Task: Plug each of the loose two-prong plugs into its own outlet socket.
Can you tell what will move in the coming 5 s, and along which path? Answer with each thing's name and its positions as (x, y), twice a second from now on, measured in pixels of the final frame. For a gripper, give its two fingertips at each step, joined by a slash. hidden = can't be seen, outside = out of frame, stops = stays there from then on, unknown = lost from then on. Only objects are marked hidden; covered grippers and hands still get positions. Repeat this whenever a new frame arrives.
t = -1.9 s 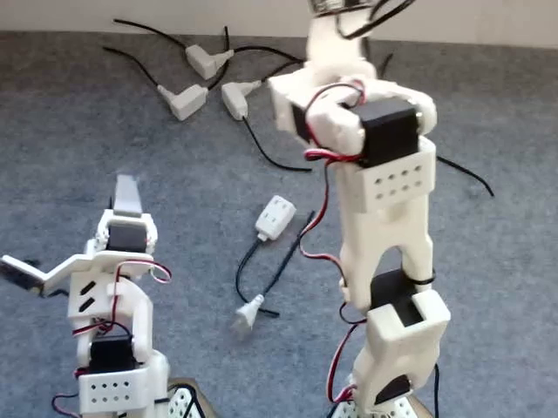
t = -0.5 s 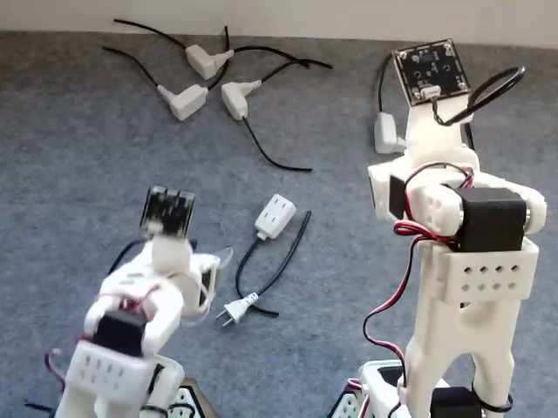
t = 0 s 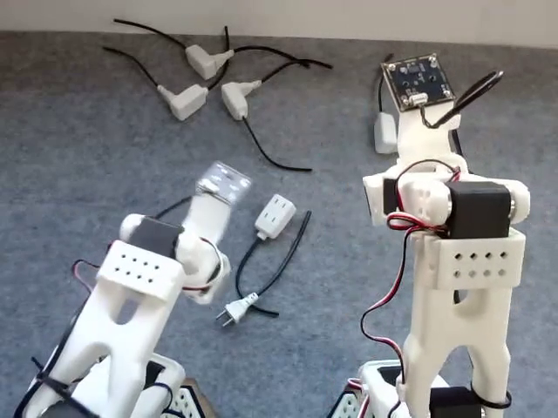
white two-prong plug: (237, 309) (237, 309) (237, 309) (238, 310) (235, 304) (235, 304) (234, 303) (233, 284) (236, 242) (238, 200) (234, 171)
white outlet socket: (275, 218) (275, 218) (275, 218) (275, 218) (275, 218) (275, 218) (275, 218) (276, 216) (278, 212) (280, 207) (282, 205)
left gripper: (218, 291)/(204, 282) (237, 313)/(220, 300) (240, 319)/(221, 302) (241, 323)/(224, 303) (241, 321)/(224, 298) (243, 320)/(226, 297) (244, 316)/(229, 297) (240, 290)/(228, 279) (245, 243)/(230, 236) (251, 196)/(232, 194) (243, 161)/(228, 166)
right gripper: (404, 181)/(424, 178) (401, 190)/(420, 186) (400, 191)/(419, 187) (407, 195)/(427, 191) (418, 213)/(440, 209) (416, 216)/(438, 211) (410, 220)/(432, 216) (410, 223)/(431, 219) (415, 227)/(435, 223) (420, 230)/(440, 227) (403, 235)/(422, 230)

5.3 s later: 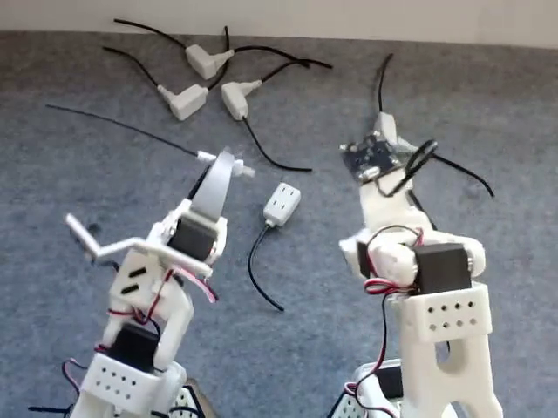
white two-prong plug: (225, 165) (253, 185) (259, 194) (261, 195) (262, 196) (252, 201) hidden hidden (262, 231) (261, 235) (240, 223)
left gripper: (227, 151)/(219, 164) (257, 175)/(249, 185) (263, 181)/(255, 188) (264, 183)/(255, 188) (263, 185)/(254, 191) (252, 188)/(245, 196) (250, 193)/(239, 200) (249, 206)/(236, 210) (260, 221)/(247, 220) (266, 231)/(254, 228) (246, 219)/(234, 216)
right gripper: (372, 239)/(391, 233) (326, 215)/(344, 207) (308, 192)/(326, 185) (309, 184)/(327, 177) (338, 178)/(356, 174) (409, 179)/(428, 179) (422, 215)/(441, 217) (420, 249)/(437, 253) (419, 263)/(435, 268) stops

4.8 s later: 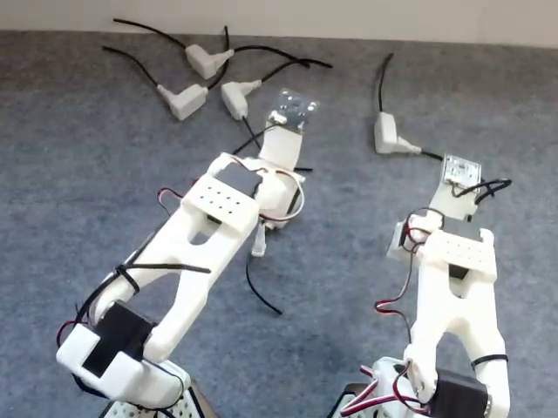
white two-prong plug: (260, 239) (230, 214) hidden (205, 219) (218, 231) (218, 231) (218, 231) (219, 228) (221, 223) (223, 220) (225, 216)
left gripper: (264, 237)/(253, 233) (223, 212)/(211, 209) (204, 217)/(191, 212) (207, 225)/(191, 218) (213, 240)/(192, 227) (211, 247)/(201, 224) (209, 246)/(205, 222) (212, 241)/(210, 219) (218, 234)/(215, 216) (223, 231)/(218, 213) (227, 229)/(220, 210)

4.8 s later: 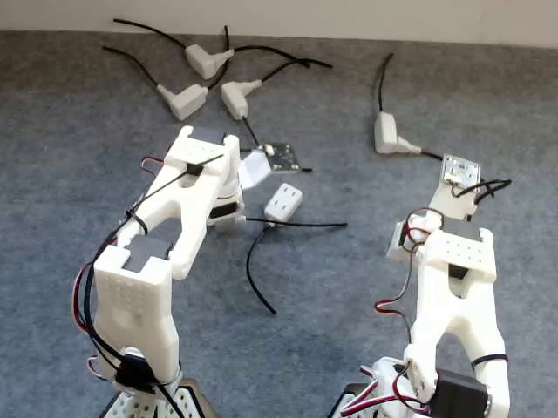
white two-prong plug: (224, 219) (227, 212) (228, 213) (230, 213) (232, 210) (233, 208) hidden hidden hidden (235, 123) (233, 146)
left gripper: (226, 231)/(219, 212) (229, 226)/(221, 206) (230, 226)/(224, 206) (232, 226)/(227, 206) (233, 220)/(230, 203) (234, 216)/(231, 201) (240, 148)/(233, 136) (218, 110)/(206, 104) (229, 110)/(218, 113) (241, 111)/(230, 122) (244, 133)/(235, 146)
right gripper: (417, 265)/(433, 270) (417, 265)/(433, 270) (417, 265)/(433, 270) (417, 265)/(433, 270) (417, 265)/(433, 270) (417, 265)/(433, 270) (417, 265)/(433, 270) (417, 265)/(433, 270) (417, 265)/(433, 270) (417, 265)/(433, 270) (378, 224)/(396, 223)

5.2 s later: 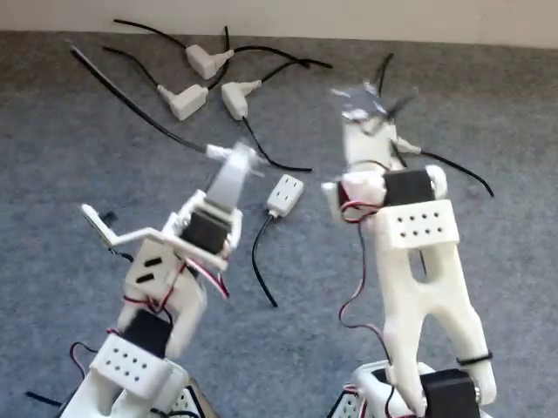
white two-prong plug: (232, 158) (236, 184) (239, 186) (241, 189) (244, 192) (257, 201) (287, 219) (250, 182) hidden hidden hidden
left gripper: (244, 144)/(235, 158) (248, 171)/(238, 182) (250, 174)/(240, 185) (252, 179)/(241, 189) (254, 184)/(242, 193) (268, 194)/(255, 201) (300, 213)/(284, 216) (259, 176)/(246, 184) (255, 173)/(243, 178) (265, 181)/(254, 182) (273, 188)/(264, 185)
right gripper: (358, 203)/(377, 199) (288, 203)/(301, 190) (275, 205)/(287, 190) (275, 205)/(286, 189) (275, 205)/(285, 189) (292, 191)/(304, 175) (336, 157)/(351, 142) (402, 175)/(417, 163) (410, 201)/(425, 192) (403, 226)/(419, 219) (396, 247)/(413, 241)

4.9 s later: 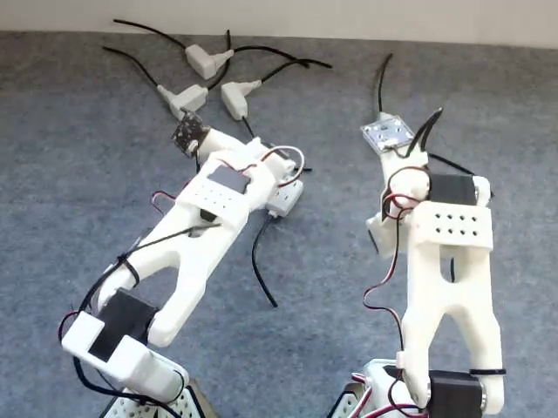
white outlet socket: (285, 196) (285, 196) (285, 196) (285, 196) (286, 196) (286, 197) (286, 197) (286, 197) (277, 209) (268, 222) (259, 228)
left gripper: (273, 188)/(263, 185) (274, 189)/(265, 185) (276, 190)/(266, 185) (277, 192)/(267, 186) (279, 193)/(268, 188) (280, 194)/(269, 189) (282, 195)/(272, 189) (284, 195)/(274, 190) (279, 204)/(269, 198) (274, 212)/(263, 206) (274, 218)/(262, 213)

